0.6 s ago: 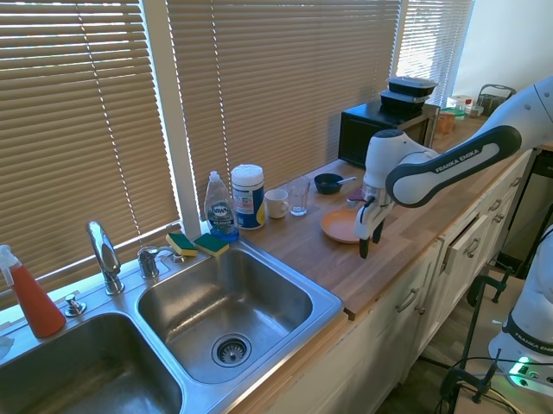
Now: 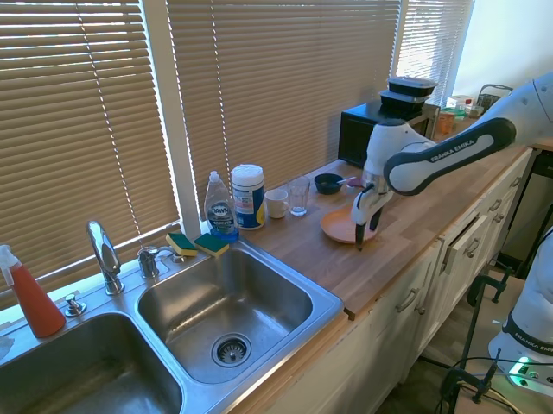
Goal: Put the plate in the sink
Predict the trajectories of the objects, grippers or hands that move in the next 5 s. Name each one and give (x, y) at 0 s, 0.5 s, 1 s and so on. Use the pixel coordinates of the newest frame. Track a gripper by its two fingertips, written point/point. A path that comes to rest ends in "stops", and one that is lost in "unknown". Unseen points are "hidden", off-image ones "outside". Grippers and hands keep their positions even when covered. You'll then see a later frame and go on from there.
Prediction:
orange plate: (349, 226) (349, 226) (349, 226) (349, 226) (348, 226) (347, 227) (345, 229) (343, 229) (344, 227) (339, 220) (310, 219)
gripper: (372, 233)/(360, 246) (368, 216)/(353, 224) (374, 212)/(358, 218) (369, 219)/(355, 222) (363, 221)/(350, 224) (360, 223)/(349, 225) (355, 224)/(350, 225) (354, 224)/(354, 224) (356, 224)/(356, 224) (354, 212)/(354, 212) (329, 207)/(329, 207)

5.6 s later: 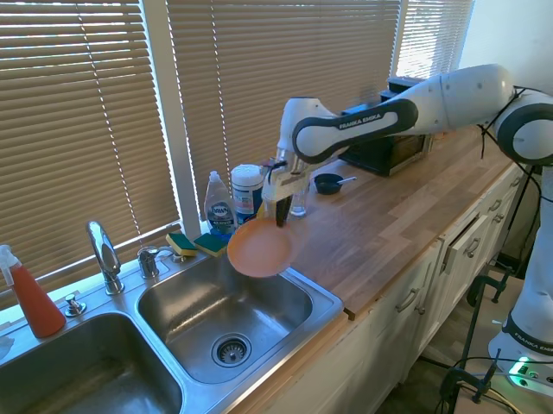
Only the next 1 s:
orange plate: (262, 248) (252, 278) (242, 308)
gripper: (281, 227)/(281, 227) (257, 262)/(257, 262) (253, 285)/(253, 285)

